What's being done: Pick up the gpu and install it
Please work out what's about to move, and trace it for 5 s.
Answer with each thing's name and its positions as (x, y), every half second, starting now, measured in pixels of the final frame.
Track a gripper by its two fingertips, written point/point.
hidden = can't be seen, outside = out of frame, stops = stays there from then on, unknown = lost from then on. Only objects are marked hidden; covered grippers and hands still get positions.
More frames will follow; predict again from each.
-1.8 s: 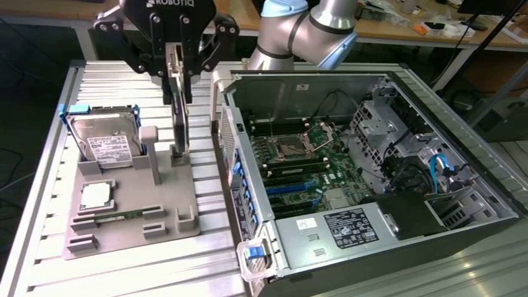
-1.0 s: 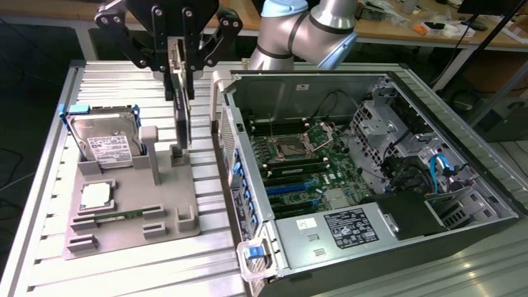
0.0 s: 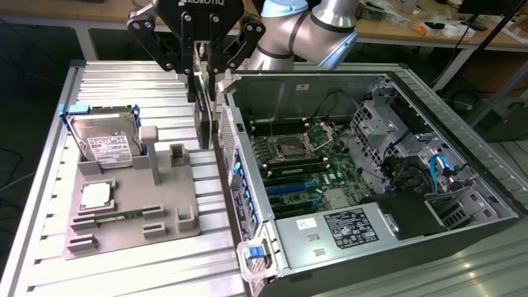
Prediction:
graphics card: (202, 100) (212, 100) (227, 100) (247, 99) (263, 98) (277, 96) (291, 95) (303, 93) (315, 92) (325, 90) (330, 90)
gripper: (208, 97)/(193, 98) (217, 98)/(202, 99) (236, 97)/(222, 98) (252, 96)/(239, 97) (269, 95)/(256, 96) (284, 95)/(272, 96) (295, 93)/(283, 94) (308, 92)/(296, 92) (321, 89)/(311, 90) (334, 88)/(324, 89) (339, 88)/(329, 89)

